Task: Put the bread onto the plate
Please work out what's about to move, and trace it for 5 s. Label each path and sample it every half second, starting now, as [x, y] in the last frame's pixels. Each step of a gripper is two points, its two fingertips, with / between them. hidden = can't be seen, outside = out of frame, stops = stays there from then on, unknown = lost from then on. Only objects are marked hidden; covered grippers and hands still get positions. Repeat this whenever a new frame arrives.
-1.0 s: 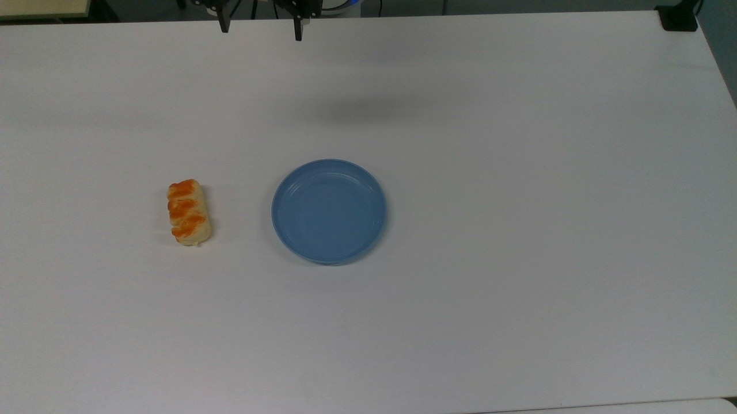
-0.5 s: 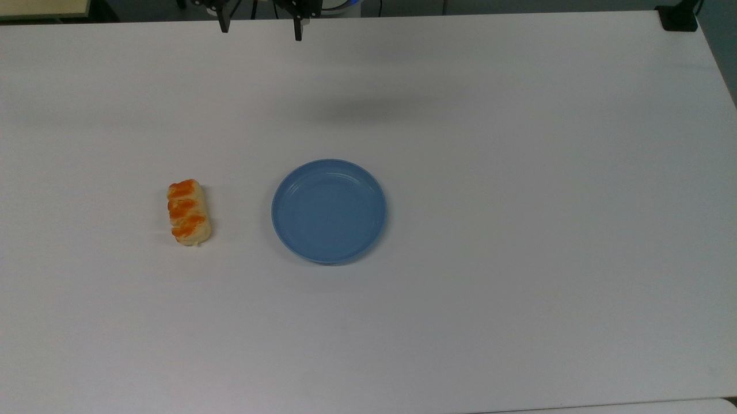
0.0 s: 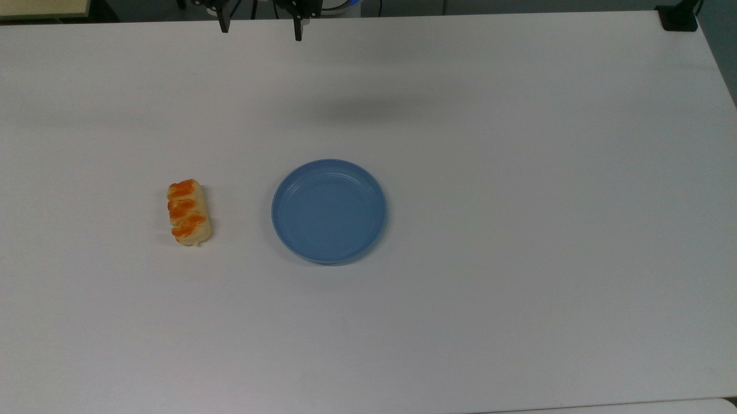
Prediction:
toasted bread roll: [189, 213] [189, 213] [189, 213] [189, 213] [189, 213] [189, 213] [183, 216] [207, 201] [278, 179] [327, 191] [330, 211]
gripper: [229, 28]/[296, 35] [224, 34]/[290, 42] [164, 69]/[227, 77] [143, 156]/[201, 162] [149, 194]/[203, 197] [157, 203]/[209, 206] [171, 217]/[202, 218] [180, 212]/[194, 213] [280, 179]/[294, 178] [322, 196]/[336, 196] [317, 215]/[343, 216]

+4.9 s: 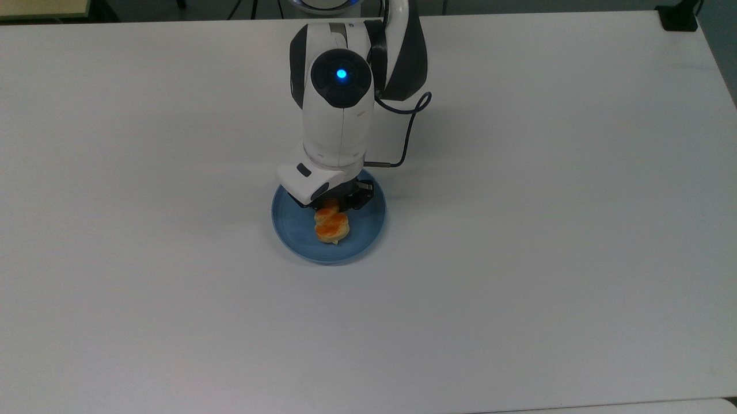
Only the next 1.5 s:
gripper: [320, 214]/[340, 215] [305, 213]/[355, 215] [277, 108]/[339, 114] [237, 23]/[303, 29]

